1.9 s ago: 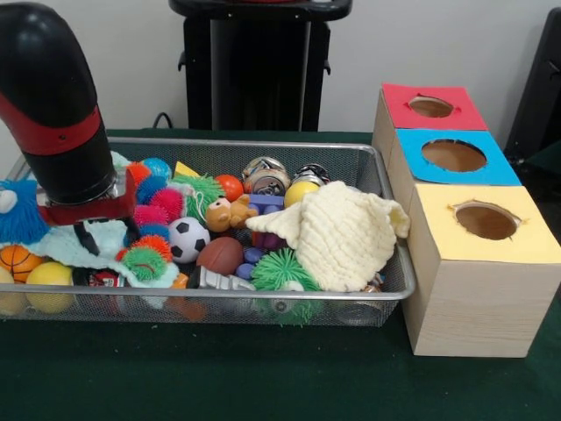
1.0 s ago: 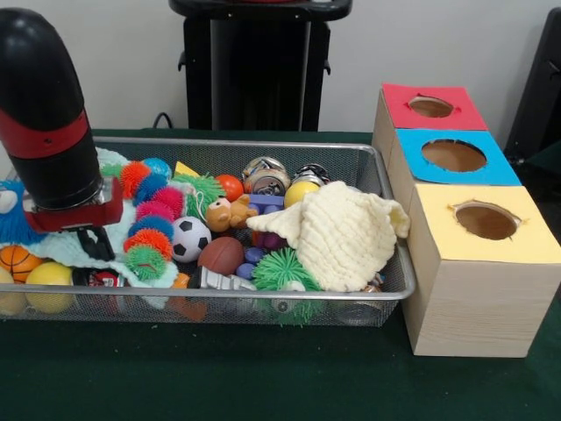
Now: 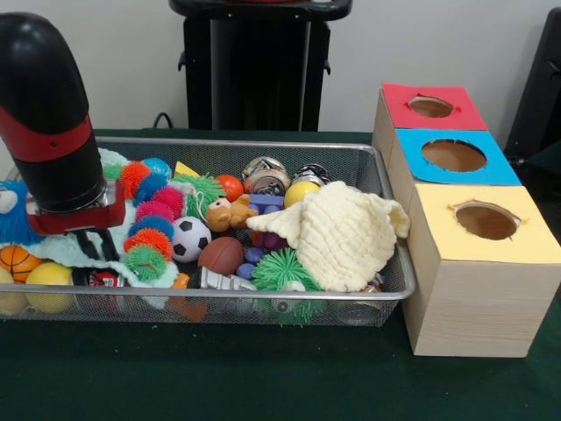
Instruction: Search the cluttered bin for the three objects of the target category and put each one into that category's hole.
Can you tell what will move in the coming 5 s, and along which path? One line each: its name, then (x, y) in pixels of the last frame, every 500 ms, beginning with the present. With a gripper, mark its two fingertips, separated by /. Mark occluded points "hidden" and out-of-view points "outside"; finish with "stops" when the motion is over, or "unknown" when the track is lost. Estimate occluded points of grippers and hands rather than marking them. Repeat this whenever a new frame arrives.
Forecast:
mint green cloth: (98, 225) (98, 226) (98, 226) (98, 226) (97, 227) (91, 224) (89, 222) (88, 221) (87, 206) (113, 153) (155, 135)
multicolored spiky caterpillar toy: (151, 219) (152, 220) (153, 220) (152, 220) (151, 220) (150, 218) (150, 218) (150, 219) (153, 224) (160, 231) (159, 229)
blue spiky ball: (18, 211) (18, 213) (18, 213) (18, 213) (18, 213) (23, 212) (25, 212) (25, 212) (24, 210) (31, 205) (30, 205)
gripper: (102, 267)/(96, 268) (124, 268)/(91, 274) (123, 268)/(91, 274) (123, 270)/(91, 276) (108, 274)/(108, 274) (107, 261)/(107, 261) (103, 243)/(103, 243) (104, 244)/(104, 244) (99, 208)/(99, 208) (103, 110)/(103, 110) (126, 57)/(126, 57)

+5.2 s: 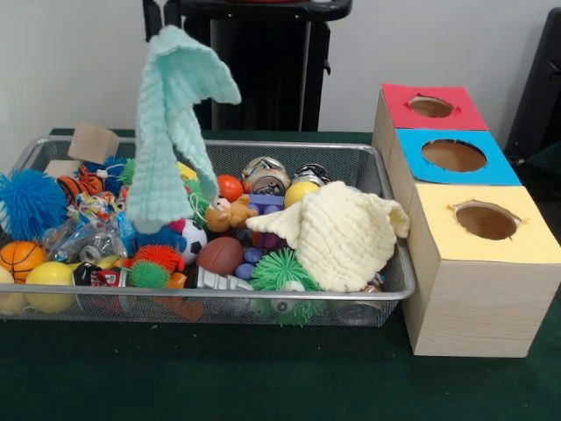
mint green cloth: (175, 125) (228, 128) (264, 172) (273, 223) (273, 223) (273, 223) (273, 223) (273, 223) (273, 223) (271, 224) (266, 227)
gripper: (155, 43)/(155, 43) (224, 39)/(224, 39) (296, 49)/(274, 52) (312, 51)/(276, 57) (294, 62)/(258, 67) (249, 89)/(213, 94) (200, 110)/(165, 114) (179, 126)/(145, 130) (203, 168)/(170, 173) (215, 218)/(184, 223) (181, 226)/(151, 231)

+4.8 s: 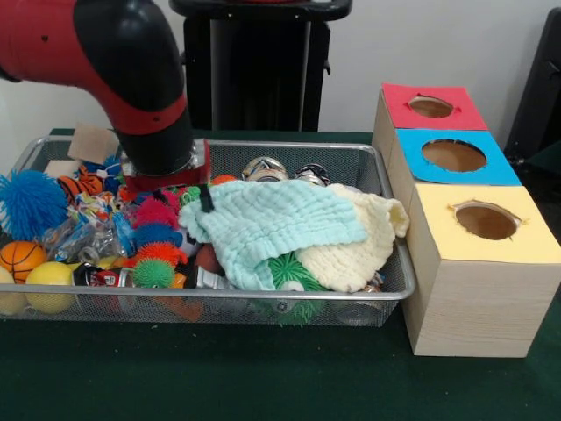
multicolored spiky caterpillar toy: (154, 231) (146, 232) (145, 232) (148, 229) (148, 229) (148, 229) (148, 229) (148, 231) (146, 231) (142, 232) (140, 231)
crushed clear plastic bottle: (105, 240) (94, 242) (90, 241) (97, 242) (97, 242) (97, 242) (97, 242) (97, 243) (95, 243) stops
gripper: (197, 214)/(167, 219) (178, 225)/(148, 230) (174, 223)/(143, 228) (143, 179)/(109, 182) (108, 115)/(69, 116) (115, 136)/(77, 137) (133, 205)/(99, 208) (148, 245)/(116, 248) (141, 250)/(108, 253) (122, 256)/(88, 258) (107, 252)/(72, 254)

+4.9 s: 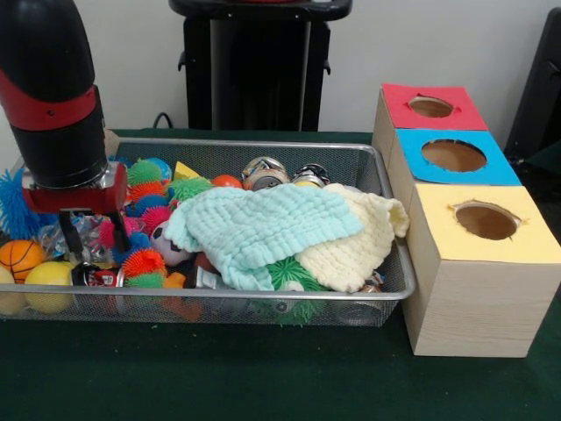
multicolored spiky caterpillar toy: (139, 232) (146, 229) (147, 229) (147, 229) (148, 229) (153, 228) stops
crushed clear plastic bottle: (91, 243) (94, 243) (95, 243) (96, 243) (97, 243) (102, 245) stops
black and red soda can: (103, 288) (103, 288) (103, 288) (103, 288) (105, 288) (110, 289) stops
gripper: (113, 254)/(78, 256) (95, 247)/(60, 248) (83, 229)/(48, 230) (80, 222)/(46, 223) (90, 227)/(57, 229) (96, 236)/(63, 237) (100, 239)/(68, 241) (101, 242)/(69, 244) (101, 243)/(70, 245) (99, 243)/(71, 245) (89, 245)/(82, 246)

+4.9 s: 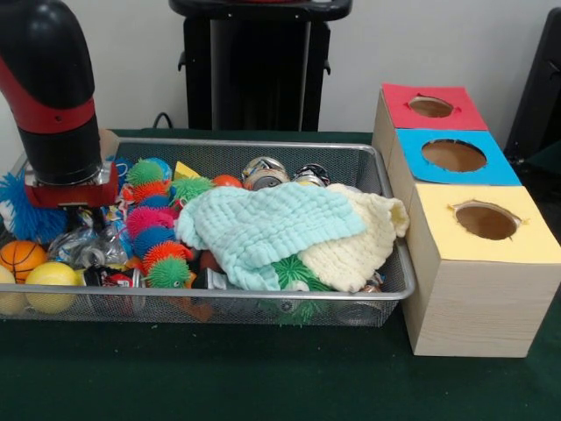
gripper: (90, 245)/(82, 246) (89, 245)/(82, 246) (87, 240)/(80, 240) (72, 223)/(72, 223) (68, 214)/(68, 214) (69, 214)/(69, 214) (94, 219)/(59, 221) (110, 227)/(75, 230) (122, 236)/(89, 239) (140, 265)/(105, 269) (135, 267)/(100, 272)

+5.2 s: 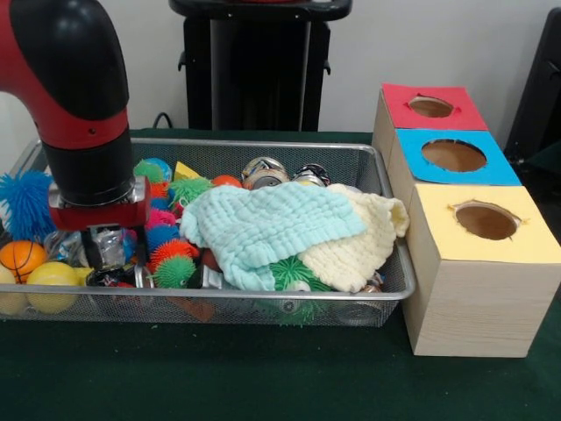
multicolored spiky caterpillar toy: (155, 230) (156, 229) (156, 229) (156, 229) (156, 229) (157, 229) (161, 229) stops
crushed clear plastic bottle: (105, 246) (103, 246) (103, 246) (103, 246) (104, 246) (107, 248) (111, 252) (114, 259) (101, 264) stops
black and red soda can: (120, 291) (119, 290) (119, 290) (119, 290) (119, 290) (122, 290) (133, 290) (151, 288) stops
gripper: (133, 267)/(97, 271) (118, 249)/(82, 252) (85, 239)/(48, 239) (81, 241)/(46, 236) (103, 235)/(71, 229) (107, 237)/(78, 230) (114, 250)/(84, 244) (125, 274)/(94, 269) (101, 292)/(73, 286) (100, 293)/(74, 287) (105, 292)/(76, 287)

